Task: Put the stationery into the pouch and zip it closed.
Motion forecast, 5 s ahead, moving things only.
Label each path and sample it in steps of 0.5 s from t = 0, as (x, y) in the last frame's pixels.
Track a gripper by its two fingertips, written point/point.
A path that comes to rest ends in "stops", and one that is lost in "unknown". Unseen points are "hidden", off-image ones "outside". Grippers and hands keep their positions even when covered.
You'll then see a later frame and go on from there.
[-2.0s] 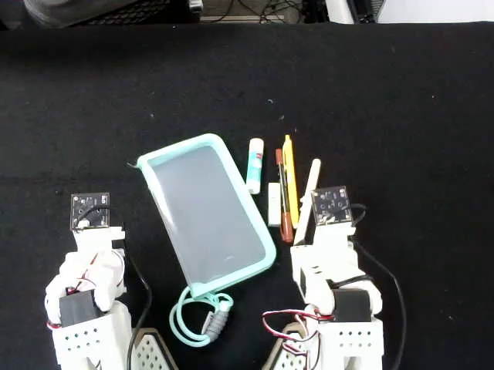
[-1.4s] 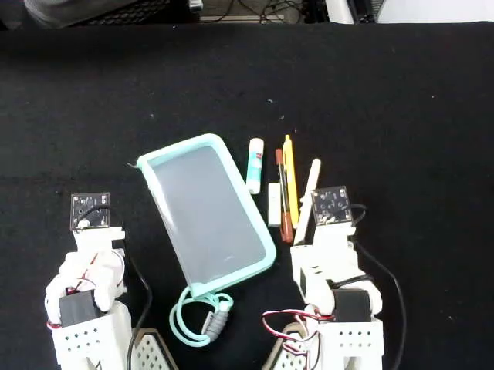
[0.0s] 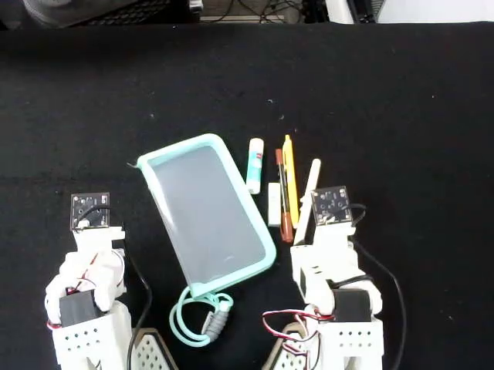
mint green zipper pouch: (207, 214) (207, 214) (207, 214) (207, 214) (207, 214) (207, 214) (207, 214) (207, 214) (207, 214) (199, 208) (176, 183)
right gripper: (319, 243)/(325, 243) (319, 243)/(325, 243) (319, 243)/(325, 243) (303, 241)/(309, 240) (280, 236)/(286, 233) (277, 246)/(282, 242) (280, 245)/(286, 241) (271, 246)/(277, 241) (266, 258)/(271, 253) (258, 253)/(263, 248) (240, 224)/(245, 219)

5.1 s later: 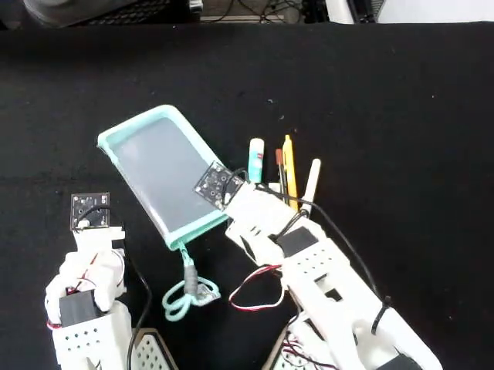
left gripper: (113, 245)/(119, 245) (113, 245)/(119, 245) (107, 247)/(113, 247) (53, 274)/(58, 270) (46, 277)/(52, 274) (46, 276)/(52, 272) (41, 279)/(46, 275) (37, 283)/(42, 278) (40, 278)/(46, 274) (46, 271)/(52, 267) (47, 270)/(52, 266)
right gripper: (235, 216)/(241, 211) (231, 240)/(236, 235) (210, 256)/(215, 250) (200, 259)/(208, 245) (188, 268)/(202, 247) (184, 277)/(199, 251) (186, 281)/(204, 254) (196, 277)/(214, 251) (210, 277)/(225, 255) (224, 273)/(236, 258) (227, 268)/(236, 256)

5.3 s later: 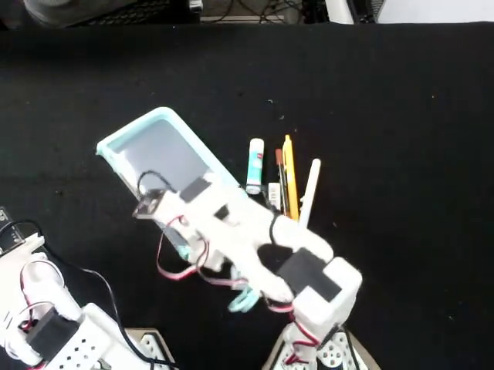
mint green zipper pouch: (174, 180) (181, 178) (185, 174) (181, 158) (161, 143) (144, 152) (139, 158) (140, 157) (142, 154) (143, 151) (142, 158)
teal and white glue stick: (255, 166) (260, 161) (265, 158) (267, 158) hidden hidden hidden hidden hidden hidden hidden
left gripper: (47, 270)/(52, 266) (68, 258)/(74, 255) (88, 247)/(94, 246) (96, 227)/(103, 227) (92, 184)/(113, 185) (94, 164)/(122, 166) (95, 165)/(124, 167) (93, 163)/(129, 165) (87, 157)/(138, 158) (77, 153)/(142, 151) (93, 152)/(153, 154)
right gripper: (228, 264)/(236, 255) (245, 256)/(254, 248) (257, 244)/(266, 236) (243, 205)/(252, 197) (211, 165)/(219, 155) (187, 166)/(195, 155) (179, 171)/(187, 160) stops

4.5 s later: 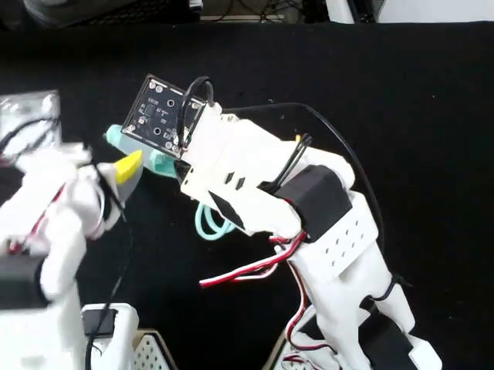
mint green zipper pouch: (143, 151) (142, 158) (142, 156) (142, 158) (141, 159) (143, 160) (145, 160) (156, 157) (163, 166) (164, 169) (160, 163)
left gripper: (77, 153)/(142, 151) (93, 152)/(153, 154) (101, 154)/(163, 157) (108, 154)/(144, 158) (100, 154)/(113, 156) (103, 154)/(115, 155) (110, 154)/(119, 155) (107, 155)/(113, 156) (107, 159)/(113, 161) stops
right gripper: (179, 171)/(187, 160) (179, 171)/(187, 160) (180, 172)/(187, 161) (178, 172)/(186, 162) (182, 165)/(189, 154) (184, 158)/(192, 148) (186, 156)/(193, 145) (223, 159)/(232, 149) (224, 174)/(233, 164) (198, 204)/(208, 194) (189, 192)/(199, 182)

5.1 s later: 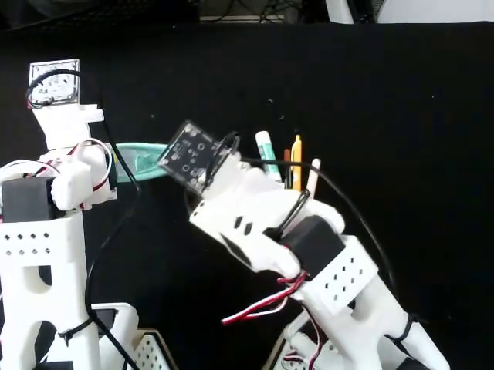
right gripper: (188, 187)/(198, 177) (185, 177)/(202, 163) (198, 170)/(213, 156) (211, 163)/(223, 150) (224, 156)/(234, 144) (216, 166)/(235, 149) (219, 173)/(244, 154) (263, 165)/(289, 157) (307, 158)/(334, 160) (306, 163)/(331, 164) (310, 174)/(325, 174)

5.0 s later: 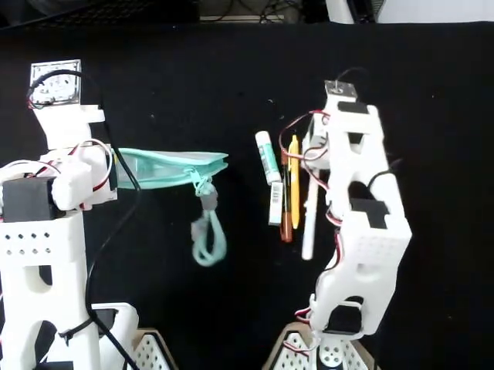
white pen: (311, 211) hidden hidden hidden hidden hidden hidden (168, 167) (164, 173) (160, 178) (160, 179)
right gripper: (310, 174)/(325, 174) (345, 181)/(355, 182) (345, 185)/(355, 186) (338, 157)/(348, 155) (310, 144)/(320, 139) (253, 152)/(263, 144) (195, 160)/(205, 149) (183, 162)/(196, 151) (240, 156)/(258, 147) (297, 150)/(321, 144) (290, 152)/(310, 147)

